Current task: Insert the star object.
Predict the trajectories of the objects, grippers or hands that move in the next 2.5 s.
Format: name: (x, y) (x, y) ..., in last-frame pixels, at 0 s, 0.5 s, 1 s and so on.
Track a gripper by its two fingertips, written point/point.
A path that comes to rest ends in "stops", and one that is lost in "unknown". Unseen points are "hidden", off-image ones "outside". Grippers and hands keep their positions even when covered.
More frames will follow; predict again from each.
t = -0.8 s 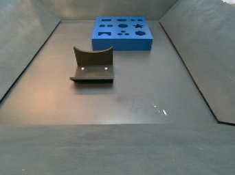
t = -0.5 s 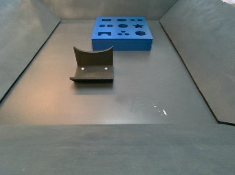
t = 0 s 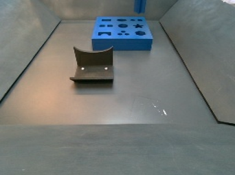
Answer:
blue star peg: (140, 1) (139, 9) (140, 13) (141, 14) (140, 17) (139, 22)
robot gripper: outside (133, 10)/(146, 10) (134, 10)/(147, 10) (135, 11)/(148, 11) (134, 14)/(147, 15) (133, 19)/(145, 20)

